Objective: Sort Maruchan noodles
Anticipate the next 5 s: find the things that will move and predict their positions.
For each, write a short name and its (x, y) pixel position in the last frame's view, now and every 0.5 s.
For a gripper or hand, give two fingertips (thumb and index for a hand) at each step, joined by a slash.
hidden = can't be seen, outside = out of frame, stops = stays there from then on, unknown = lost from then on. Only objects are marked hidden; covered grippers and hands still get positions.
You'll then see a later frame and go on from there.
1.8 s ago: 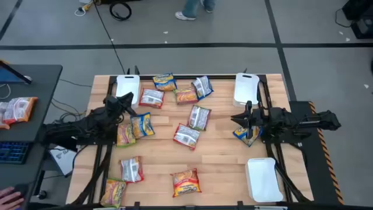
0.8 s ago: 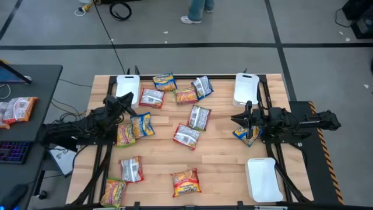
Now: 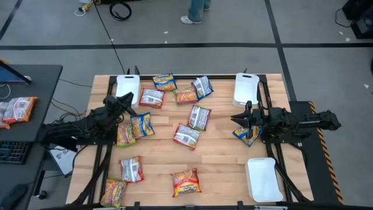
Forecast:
robot's left gripper: (132, 92)/(134, 94) (132, 93)/(134, 94) (132, 92)/(134, 94) (132, 92)/(134, 94) (132, 93)/(134, 94) (132, 92)/(134, 94) (134, 93)/(136, 95) (144, 104)/(145, 106) (159, 113)/(160, 115) (164, 126)/(165, 134) (163, 128)/(162, 137)

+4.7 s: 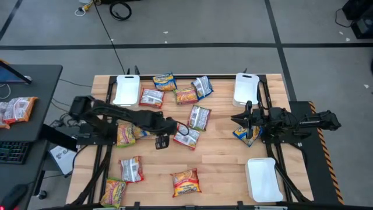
blue and yellow noodle packet: (142, 125) (141, 126) (140, 127) (139, 127) (139, 127) (138, 120) (139, 108) hidden hidden hidden hidden
robot's left gripper: (164, 128)/(165, 137) (158, 123)/(157, 132) (147, 119)/(143, 126) (148, 125)/(144, 130) (147, 124)/(143, 127) (144, 127)/(143, 127) (143, 113)/(143, 113) (127, 82)/(127, 83) (123, 78)/(123, 78) (119, 70)/(119, 71) (125, 73)/(125, 73)

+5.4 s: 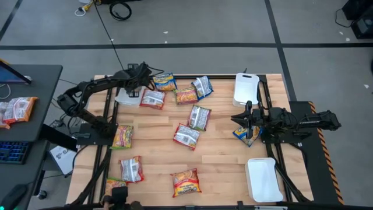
blue and yellow noodle packet: (165, 82) (165, 82) (165, 82) (165, 82) (165, 82) (165, 82) (165, 82) (165, 82) (167, 83) (165, 85) (147, 81)
human hand: (111, 209)/(106, 203) (109, 206)/(103, 202) (107, 205)/(101, 201) (105, 204)/(98, 201) (105, 205)/(97, 203) outside outside outside outside outside outside
robot's left gripper: (134, 79)/(134, 79) (131, 77)/(132, 78) (130, 76)/(131, 78) (128, 71)/(130, 77) (127, 72)/(130, 81) (145, 83)/(149, 91) (161, 77)/(166, 82) (160, 73)/(164, 78) (162, 80)/(166, 85) (167, 83)/(167, 84) (140, 75)/(140, 75)

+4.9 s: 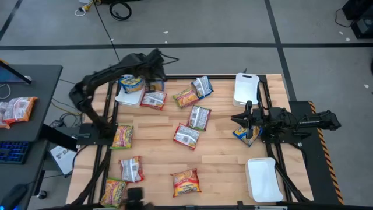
blue and yellow noodle packet: (153, 83) (123, 75) (128, 78) (131, 80) (134, 81) stops
red and white noodle packet: (153, 99) (153, 99) (153, 99) (158, 98) (163, 97) stops
robot's left gripper: (151, 77)/(151, 77) (120, 71)/(120, 71) (126, 76)/(126, 76) (132, 86)/(132, 86) (140, 77)/(140, 78) (133, 83)/(134, 85) (129, 86)/(133, 91) (130, 95)/(132, 96) (131, 99)/(133, 99) (130, 99)/(136, 99) (132, 93)/(138, 92)

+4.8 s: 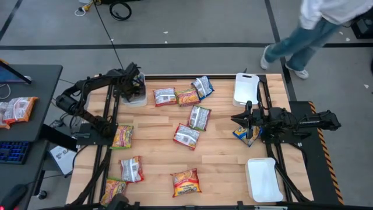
robot's left gripper: (131, 97)/(137, 96) (132, 89)/(137, 88) (128, 89)/(136, 88) (128, 87)/(136, 88) (126, 93)/(135, 93) (127, 96)/(135, 96) (129, 98)/(137, 97) (130, 92)/(138, 92) (135, 92)/(143, 91) (136, 89)/(143, 87) (135, 88)/(142, 87)

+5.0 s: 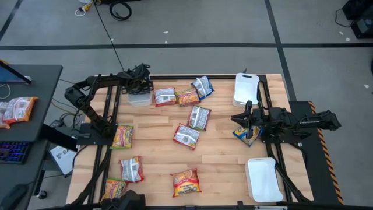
white plastic container: (139, 89) (137, 89) (134, 90) stops
robot's left gripper: (135, 88)/(142, 87) (132, 88)/(141, 89) (127, 89)/(136, 91) (125, 92)/(135, 93) (127, 97)/(136, 101) (158, 98)/(166, 104) (192, 92)/(200, 97) (206, 87)/(213, 94) (207, 87)/(213, 94) (207, 88)/(207, 88) (208, 100)/(208, 100)

